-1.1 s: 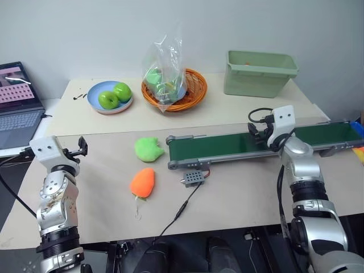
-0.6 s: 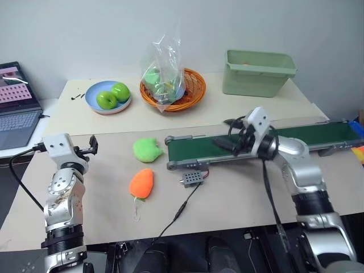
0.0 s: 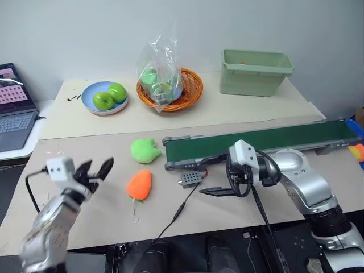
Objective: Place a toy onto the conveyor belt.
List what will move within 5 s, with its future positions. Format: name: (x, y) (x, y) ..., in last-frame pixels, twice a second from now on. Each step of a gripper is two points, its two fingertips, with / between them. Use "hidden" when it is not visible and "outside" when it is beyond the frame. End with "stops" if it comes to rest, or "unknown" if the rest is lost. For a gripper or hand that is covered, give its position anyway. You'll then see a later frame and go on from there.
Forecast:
orange carrot plush toy: (139, 185) (141, 185) (142, 184) (143, 184) (143, 184) (143, 184) (140, 174) (134, 160) (129, 123) (168, 138) (179, 140)
left gripper: (92, 160)/(113, 158) (117, 179)/(129, 176) (141, 185)/(146, 183) (142, 184)/(147, 181) (142, 184)/(147, 182) (142, 184)/(146, 182) (139, 173)/(143, 172) (133, 160)/(137, 159) (126, 122)/(131, 124) (166, 138)/(172, 136) (179, 140)/(184, 141)
right gripper: (197, 163)/(199, 191) (200, 161)/(200, 189) (202, 158)/(201, 186) (206, 151)/(202, 177) (206, 151)/(202, 176) (207, 151)/(202, 176) (208, 151)/(202, 174) (207, 150)/(202, 174) (206, 150)/(201, 173) (207, 146)/(200, 170) (206, 144)/(198, 168)

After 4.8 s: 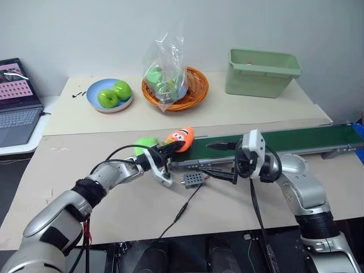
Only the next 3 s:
orange carrot plush toy: (180, 140) (178, 141) (183, 140) (191, 141) (216, 138) (244, 134) (267, 132)
left gripper: (180, 140)/(185, 142) (177, 140)/(183, 140) (182, 137)/(180, 147) (171, 140)/(167, 155) (162, 145)/(171, 170) (162, 148)/(173, 173) (164, 148)/(176, 172)
right gripper: (206, 146)/(198, 169) (205, 142)/(198, 166) (205, 141)/(197, 164) (204, 138)/(196, 162) (209, 140)/(201, 163) (213, 142)/(205, 164) (214, 143)/(206, 165)

